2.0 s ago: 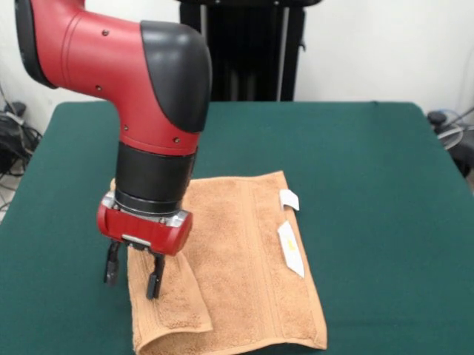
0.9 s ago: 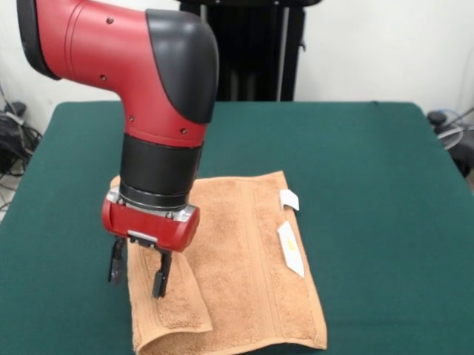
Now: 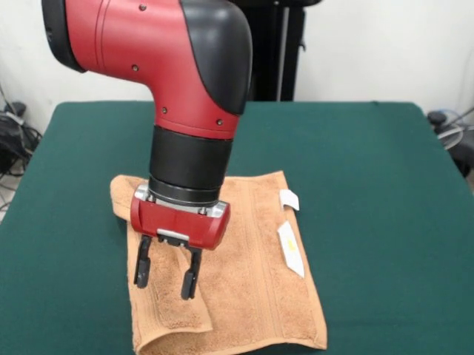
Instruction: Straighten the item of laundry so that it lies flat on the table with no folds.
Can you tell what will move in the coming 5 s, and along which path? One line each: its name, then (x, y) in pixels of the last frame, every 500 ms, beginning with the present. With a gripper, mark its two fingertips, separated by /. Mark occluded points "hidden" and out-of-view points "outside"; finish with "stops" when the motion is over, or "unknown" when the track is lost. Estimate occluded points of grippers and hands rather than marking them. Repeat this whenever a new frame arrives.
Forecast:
gripper: (182, 296)/(148, 287) (188, 298)/(155, 290) (190, 299)/(158, 291) (192, 301)/(159, 293) (191, 309)/(158, 301) (193, 317)/(160, 308) (208, 322)/(175, 314) (226, 329)/(194, 322) (225, 330)/(193, 323) (225, 331)/(193, 323) (210, 327)/(210, 327)

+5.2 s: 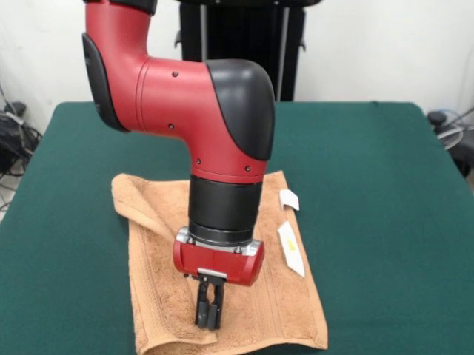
gripper: (210, 328)/(210, 328) (218, 330)/(204, 327) (229, 332)/(197, 325) (231, 332)/(199, 325) (239, 333)/(206, 326) (240, 333)/(207, 327) (239, 330)/(210, 324) (224, 326)/(224, 326) (225, 326)/(224, 326) (242, 329)/(210, 322) (241, 319)/(208, 312)

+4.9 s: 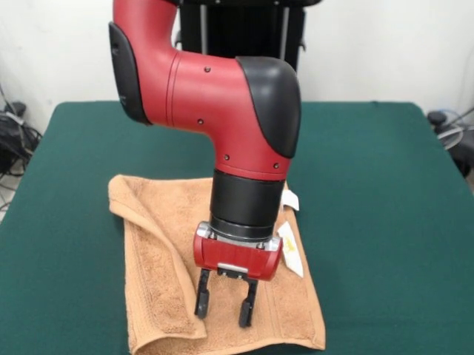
gripper: (241, 326)/(208, 319) (246, 305)/(214, 299) (239, 276)/(208, 269) (234, 261)/(204, 254) (235, 260)/(205, 253) (235, 260)/(205, 253) (235, 260)/(205, 253) (235, 260)/(205, 253) (235, 259)/(205, 252) (224, 253)/(193, 246) (192, 244)/(160, 236)

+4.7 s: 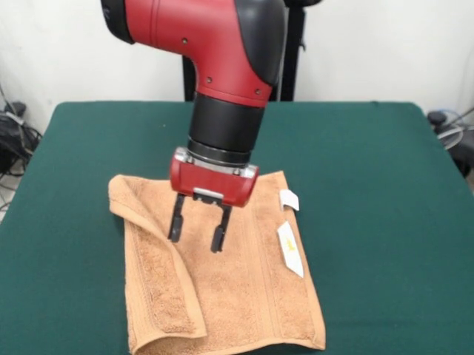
gripper: (213, 249)/(182, 241) (172, 240)/(140, 231) (131, 236)/(99, 226) (130, 240)/(98, 230) (144, 252)/(111, 243) (154, 259)/(119, 251) (149, 266)/(115, 258) (145, 278)/(111, 270) (148, 288)/(113, 279) (171, 297)/(135, 290) (185, 305)/(148, 297)

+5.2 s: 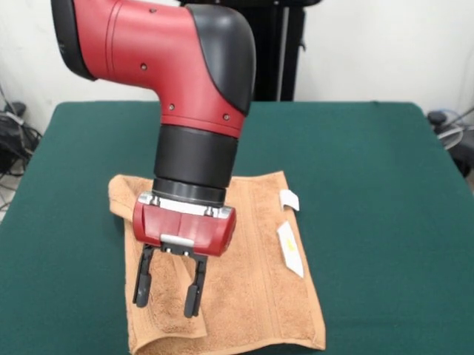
gripper: (187, 313)/(149, 305) (189, 320)/(153, 313) (191, 327)/(157, 320) (203, 340)/(168, 333) (211, 346)/(176, 340) (219, 343)/(184, 338) (252, 336)/(218, 332) (264, 333)/(230, 330) (250, 318)/(214, 314) (239, 316)/(203, 311) (241, 317)/(206, 312)

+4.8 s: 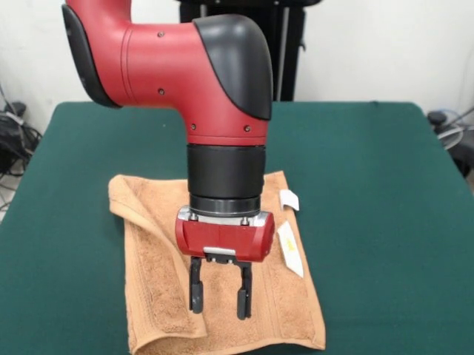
gripper: (241, 317)/(205, 312) (242, 317)/(207, 313) (229, 314)/(195, 310) (205, 310)/(172, 305) (190, 314)/(158, 308) (193, 315)/(163, 309) (191, 305)/(161, 300) (176, 286)/(146, 281) (183, 287)/(153, 283) (206, 291)/(174, 288) (209, 292)/(178, 289)

